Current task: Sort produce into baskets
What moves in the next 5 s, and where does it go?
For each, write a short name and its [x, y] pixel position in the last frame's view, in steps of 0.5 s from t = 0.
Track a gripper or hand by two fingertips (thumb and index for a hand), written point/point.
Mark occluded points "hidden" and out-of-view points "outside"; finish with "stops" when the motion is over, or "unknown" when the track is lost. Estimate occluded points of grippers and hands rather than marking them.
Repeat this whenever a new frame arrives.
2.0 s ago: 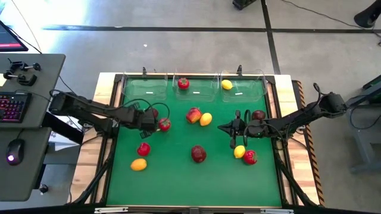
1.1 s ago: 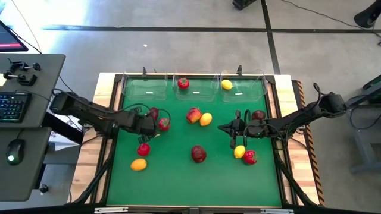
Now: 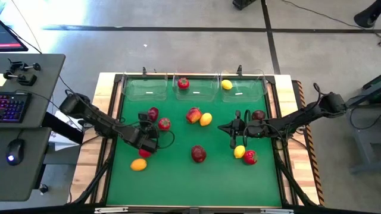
dark red apple: [152, 114] [152, 114] [152, 113] [153, 112] [153, 114] hidden [150, 118] [149, 118] [146, 119] [144, 119] [141, 119]
robot's left gripper: [152, 121]/[152, 124] [151, 120]/[151, 124] [151, 119]/[151, 122] [150, 117]/[150, 119] [148, 116]/[148, 116] [143, 105]/[143, 105] [144, 113]/[145, 116] [152, 117]/[153, 126] [151, 114]/[150, 124] [151, 116]/[149, 126] [149, 119]/[146, 128]

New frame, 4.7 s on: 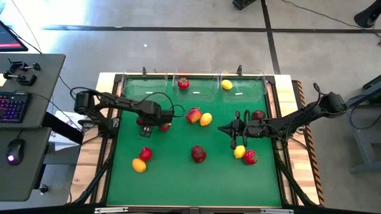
dark red apple: [143, 119] [140, 119] [138, 119] [139, 117] [140, 107] [137, 91] [135, 85] stops
robot's left gripper: [151, 117]/[148, 127] [147, 119]/[144, 127] [144, 119]/[142, 126] [147, 117]/[144, 125] [150, 105]/[148, 113] [142, 84]/[145, 91] [136, 80]/[142, 85] [139, 81]/[145, 85] [140, 80]/[145, 84] [140, 78]/[146, 83] [138, 77]/[145, 82]

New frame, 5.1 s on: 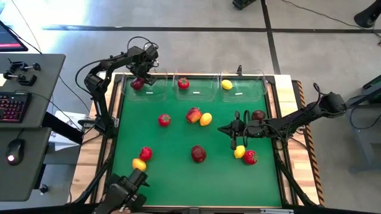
robot's left gripper: [138, 77]/[145, 82] [134, 73]/[141, 79] [137, 71]/[144, 77] [144, 79]/[147, 82] [159, 71]/[159, 71] [169, 83]/[169, 83] [171, 105]/[171, 105] [169, 110]/[169, 110] stops
robot's right gripper: [218, 129]/[218, 129] [218, 129]/[218, 129] [218, 129]/[218, 129] [218, 129]/[218, 129] [218, 128]/[218, 128] [217, 129]/[217, 129] [214, 130]/[214, 130] [209, 126]/[210, 122] [194, 123]/[201, 113] [189, 119]/[197, 109] [188, 120]/[195, 110]

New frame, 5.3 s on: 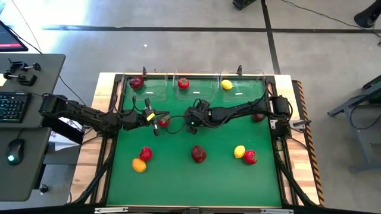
robot's left gripper: [169, 113]/[169, 113] [169, 113]/[169, 113] [172, 109]/[172, 109] [176, 107]/[177, 108] [177, 112]/[177, 115] [179, 112]/[179, 115] [179, 110]/[181, 117] [181, 108]/[183, 117] [181, 108]/[183, 117] [184, 108]/[186, 117] [184, 107]/[186, 117]
robot's right gripper: [189, 121]/[195, 109] [194, 118]/[199, 106] [199, 115]/[202, 108] [200, 112]/[201, 112] [196, 116]/[196, 116] [190, 117]/[190, 117] [199, 103]/[199, 103] [196, 108]/[196, 108] stops

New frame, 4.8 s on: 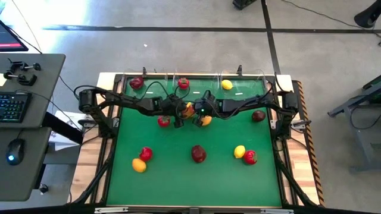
red and yellow apple: [187, 111] [187, 111] [184, 111] [179, 111] [176, 112] [176, 112] [176, 112] [177, 111] [177, 111] [180, 112] [183, 113]
robot's left gripper: [184, 107]/[187, 117] [184, 108]/[186, 117] [181, 105]/[182, 114] [176, 105]/[178, 114] [178, 104]/[179, 110] [172, 107]/[173, 112] [172, 104]/[174, 115] [172, 104]/[173, 115] [174, 106]/[172, 117] [176, 109]/[174, 120] [179, 110]/[178, 120]

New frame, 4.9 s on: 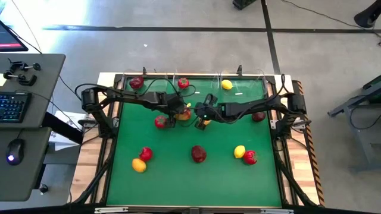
red and yellow apple: [183, 113] [184, 114] [183, 108] [167, 89] [152, 75] [154, 77] [155, 79] stops
hand on the left: outside outside outside outside outside [116, 213]/[117, 204] [118, 207]/[123, 194] [118, 207]/[123, 193] [119, 207]/[124, 193] [118, 209]/[121, 198] [115, 212]/[114, 205]
robot's left gripper: [179, 109]/[178, 119] [180, 110]/[178, 119] [178, 104]/[177, 113] [164, 88]/[166, 97] [143, 75]/[148, 82] [147, 75]/[148, 83] [149, 74]/[148, 83] [149, 75]/[149, 83] [148, 75]/[147, 83] [149, 73]/[148, 83] [142, 70]/[142, 79]

